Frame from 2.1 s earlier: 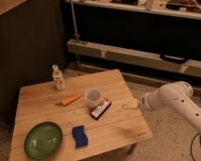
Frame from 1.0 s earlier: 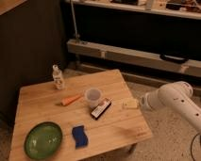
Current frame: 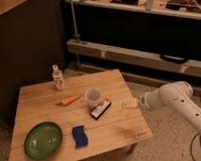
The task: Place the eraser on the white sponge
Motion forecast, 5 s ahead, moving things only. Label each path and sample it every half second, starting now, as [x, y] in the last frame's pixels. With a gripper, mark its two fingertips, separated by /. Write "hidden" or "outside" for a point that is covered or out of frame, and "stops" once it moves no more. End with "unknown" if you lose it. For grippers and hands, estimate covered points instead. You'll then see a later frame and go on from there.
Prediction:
robot's right gripper: [143, 108]/[123, 107] [142, 97]/[128, 99] [142, 94]/[131, 98] [137, 90]/[129, 105] [136, 88]/[130, 109] [134, 87]/[129, 107] [134, 87]/[129, 107] [134, 87]/[129, 107] [130, 91]/[124, 109] [130, 94]/[124, 112] [132, 92]/[126, 110]

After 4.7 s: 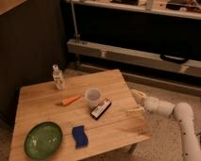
robot's right gripper: [131, 93]/[126, 110] [131, 92]/[126, 110] [128, 82]/[123, 101] [125, 75]/[125, 95] [124, 79]/[126, 99] [123, 80]/[126, 100] [123, 80]/[126, 100] [123, 80]/[126, 100] [125, 84]/[124, 105] [127, 87]/[119, 108] [124, 82]/[123, 103]

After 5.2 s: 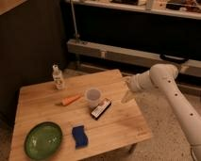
robot's right gripper: [123, 81]/[123, 102] [126, 83]/[122, 102] [134, 88]/[120, 100] [137, 90]/[121, 97] [139, 92]/[122, 93] [143, 97]/[127, 86] [144, 98]/[129, 86] [147, 100]/[135, 83] [149, 103]/[144, 83] [146, 105]/[139, 86] [145, 107]/[138, 88]

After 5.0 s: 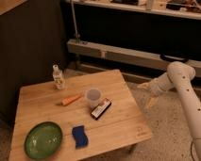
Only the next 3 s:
robot's right gripper: [145, 107]/[138, 88] [144, 114]/[136, 93] [144, 116]/[138, 95] [141, 117]/[140, 95] [138, 115]/[135, 93] [130, 111]/[119, 92] [126, 114]/[117, 94]

